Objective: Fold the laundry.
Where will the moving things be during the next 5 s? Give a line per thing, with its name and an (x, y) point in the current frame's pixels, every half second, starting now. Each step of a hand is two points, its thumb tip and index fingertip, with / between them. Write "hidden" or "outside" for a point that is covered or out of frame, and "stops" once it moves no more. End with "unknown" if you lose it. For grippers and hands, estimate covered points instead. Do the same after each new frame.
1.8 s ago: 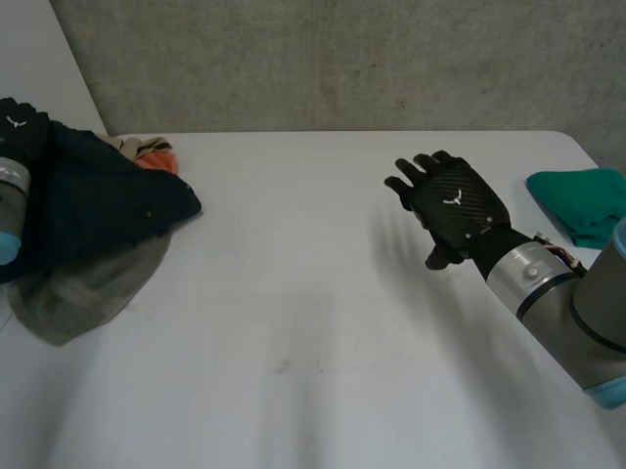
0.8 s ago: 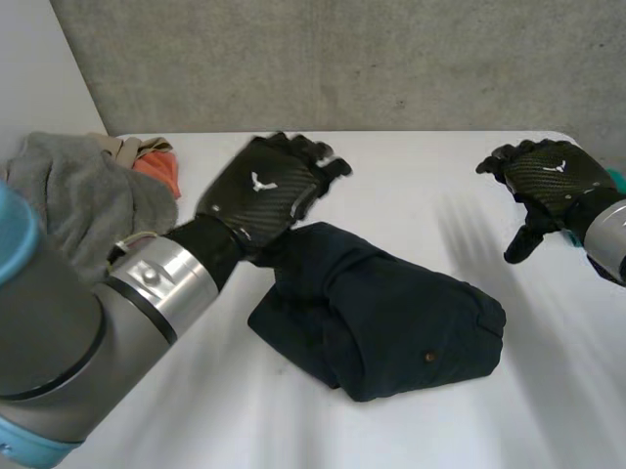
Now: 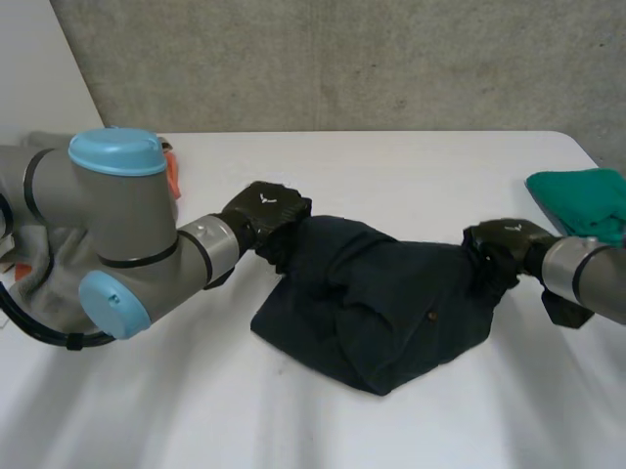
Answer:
dark navy shorts: (377, 296) (347, 78) (308, 200) (317, 208) (325, 215) (319, 217) (323, 223) (327, 223) (335, 236) (353, 288) (358, 276)
left robot hand: (286, 262)/(306, 222) outside (236, 182)/(236, 155) (241, 188)/(244, 162) (246, 191)/(253, 167) (251, 205)/(246, 172) (217, 304)/(238, 259) (226, 285)/(241, 250) (226, 292)/(241, 264) (207, 360)/(231, 329) (243, 257)/(256, 237)
right robot hand: (483, 283)/(467, 252) outside (415, 192)/(411, 164) (429, 249)/(414, 209) (440, 292)/(415, 243) (434, 250)/(414, 209) (437, 253)/(422, 217) (437, 256)/(421, 220) (445, 274)/(428, 239) (478, 328)/(459, 301) (468, 286)/(455, 263)

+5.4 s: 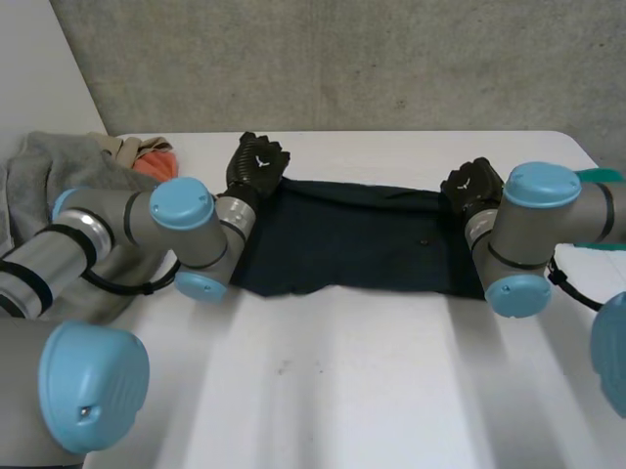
dark navy shorts: (360, 239) (360, 242) (357, 249) (355, 257) (352, 264) (353, 264) (354, 264) (352, 261) (347, 252) (363, 229) (441, 189)
left robot hand: (274, 183)/(287, 159) (253, 186)/(283, 103) (246, 200)/(273, 113) (238, 214)/(262, 123) (231, 228)/(252, 134) (264, 225)/(297, 133) (298, 223)/(342, 132) (318, 234)/(373, 142) (316, 258)/(380, 160) (309, 252)/(375, 153) (306, 245)/(369, 144)
right robot hand: (451, 207)/(443, 187) (496, 242)/(477, 173) (427, 258)/(408, 207) (358, 274)/(338, 241) (290, 290)/(268, 276) (341, 282)/(317, 241) (392, 273)/(365, 206) (409, 270)/(383, 203) (379, 263)/(360, 229) (384, 216)/(372, 186) (467, 181)/(454, 147)

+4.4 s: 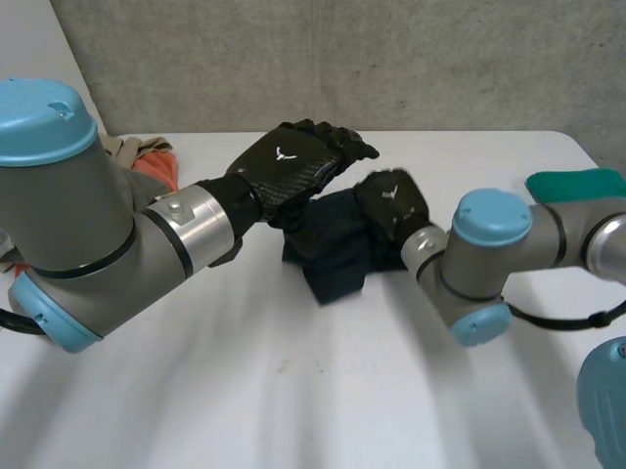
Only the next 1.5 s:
dark navy shorts: (347, 237) (425, 197) (503, 157) (565, 125)
left robot hand: (310, 253)/(377, 154) (307, 246)/(371, 146) (304, 239)/(365, 137) (301, 234)/(360, 130)
right robot hand: (368, 223)/(356, 193) (450, 188)/(438, 155) (533, 153)/(520, 117) (599, 125)/(585, 86)

